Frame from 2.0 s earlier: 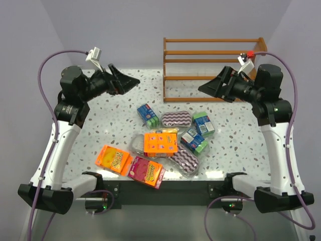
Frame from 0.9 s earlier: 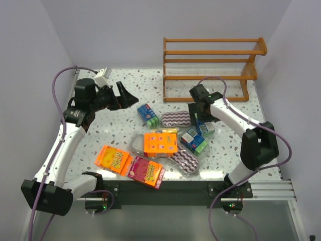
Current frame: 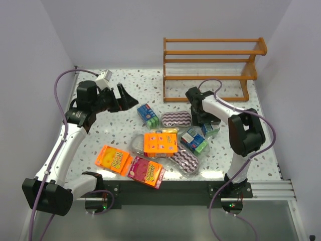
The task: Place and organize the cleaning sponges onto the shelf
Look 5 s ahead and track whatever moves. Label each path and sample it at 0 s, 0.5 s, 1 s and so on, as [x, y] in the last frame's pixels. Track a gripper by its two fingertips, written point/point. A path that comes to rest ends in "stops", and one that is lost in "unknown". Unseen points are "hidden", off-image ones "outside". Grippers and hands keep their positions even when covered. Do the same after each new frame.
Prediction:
blue and green sponge pack: [208, 126] [212, 125] [214, 126] [213, 127] [213, 127] [211, 120] [208, 110] [209, 116] [208, 114] [209, 115] [213, 114]
robot's right gripper: [202, 125]/[218, 123] [208, 123]/[224, 121] [206, 124]/[222, 122] [207, 128]/[220, 124] [209, 127]/[218, 125] [210, 125]/[211, 125] [210, 111]/[211, 111] [201, 113]/[217, 110] [212, 121]/[223, 131] [215, 119]/[220, 128] [224, 122]/[224, 122]

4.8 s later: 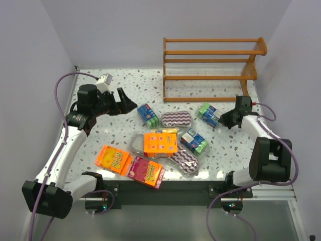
blue and green sponge pack: [210, 115] [220, 112] [226, 105] [232, 98] [236, 92] [236, 91] [233, 88] [232, 86] [233, 84] stops
robot's right gripper: [220, 121]/[220, 121] [231, 114]/[231, 114] [234, 104]/[234, 104] [240, 94]/[240, 94] [243, 91]/[243, 91] [242, 99]/[242, 99] [236, 94]/[236, 94] [236, 92]/[236, 92] [237, 90]/[237, 90] [237, 85]/[234, 91] [236, 78]/[233, 92]

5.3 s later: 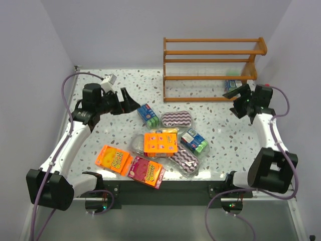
blue and green sponge pack: [194, 141] [194, 141] [194, 141] [200, 135] [208, 122] [214, 102] [215, 85] stops
robot's right gripper: [223, 95]/[230, 108] [201, 139]/[212, 146] [200, 145]/[208, 153] [203, 145]/[203, 145] [218, 128]/[218, 128] [219, 107]/[219, 108] [217, 90]/[217, 90] [213, 87]/[213, 87] [215, 89]/[215, 90] [213, 87]/[213, 97] [206, 94]/[213, 103]

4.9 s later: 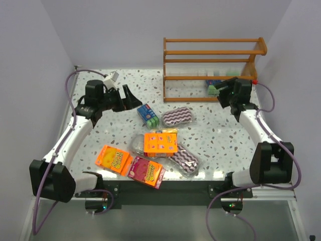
pink zigzag sponge pack: [177, 117] [177, 117] [177, 117] [179, 114] [195, 102] [208, 86] [224, 74] [237, 70] [236, 66] [234, 64] [233, 64]
robot's left gripper: [129, 105]/[142, 103] [129, 110]/[141, 109] [126, 110]/[138, 109] [126, 110]/[138, 109] [126, 110]/[139, 109] [126, 110]/[139, 109] [127, 110]/[139, 109] [128, 111]/[140, 109] [129, 109]/[141, 106] [129, 106]/[141, 104] [129, 106]/[141, 103]
robot's right gripper: [213, 85]/[217, 97] [186, 110]/[196, 112] [185, 112]/[195, 112] [191, 115]/[191, 115] [210, 101]/[210, 101] [223, 85]/[223, 86] [237, 80]/[237, 80] [248, 75]/[248, 75] [243, 72]/[243, 72] [241, 64]/[240, 69] [239, 68]/[237, 82]

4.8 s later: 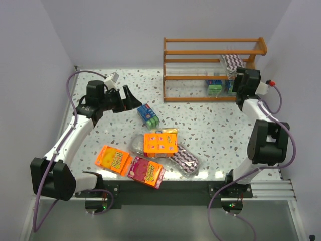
pink zigzag sponge pack: [184, 160] [184, 160] [184, 160] [184, 160] [185, 158] [194, 147] [199, 129] [199, 96] [204, 71] [207, 63] [209, 65]
orange sponge box: [160, 144] [160, 144] [160, 144] [160, 144] [161, 144] [163, 144] [170, 146] [179, 147] stops
robot's left gripper: [129, 106]/[141, 104] [128, 108]/[141, 107] [128, 112]/[140, 110] [129, 115]/[141, 114] [128, 115]/[140, 114] [127, 115]/[139, 114] [127, 115]/[139, 114] [127, 112]/[139, 111] stops
robot's right gripper: [239, 67]/[236, 80] [230, 80]/[237, 92] [204, 149]/[214, 155] [199, 164]/[210, 170] [190, 161]/[202, 166] [191, 164]/[192, 165] [208, 137]/[208, 137] [205, 102]/[205, 103] [207, 76]/[208, 76] [213, 69]/[213, 69] [214, 70]/[215, 73]

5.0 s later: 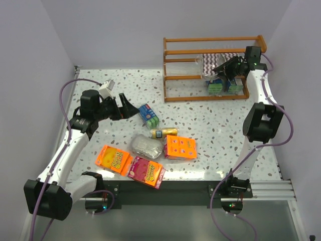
silver sponge pack: [146, 146] [146, 146] [146, 146] [146, 146] [146, 146] [146, 146] [148, 145] [164, 128] hidden [199, 110] [190, 127]
robot's left gripper: [126, 112]/[139, 110] [126, 111]/[139, 110] [126, 111]/[139, 110] [124, 115]/[137, 113] [124, 134]/[137, 131] [130, 143]/[139, 141] [133, 143]/[137, 143] [130, 123]/[141, 123] [128, 113]/[141, 113] [126, 116]/[139, 116] [126, 120]/[139, 119]
robot's right gripper: [214, 70]/[215, 74] [218, 65]/[222, 75] [215, 87]/[215, 87] [164, 149]/[168, 149] [158, 149]/[166, 150] [155, 149]/[164, 151] [159, 151]/[159, 151] [173, 137]/[173, 137] [194, 115]/[194, 115] [199, 110]/[200, 110] [189, 132]/[189, 131]

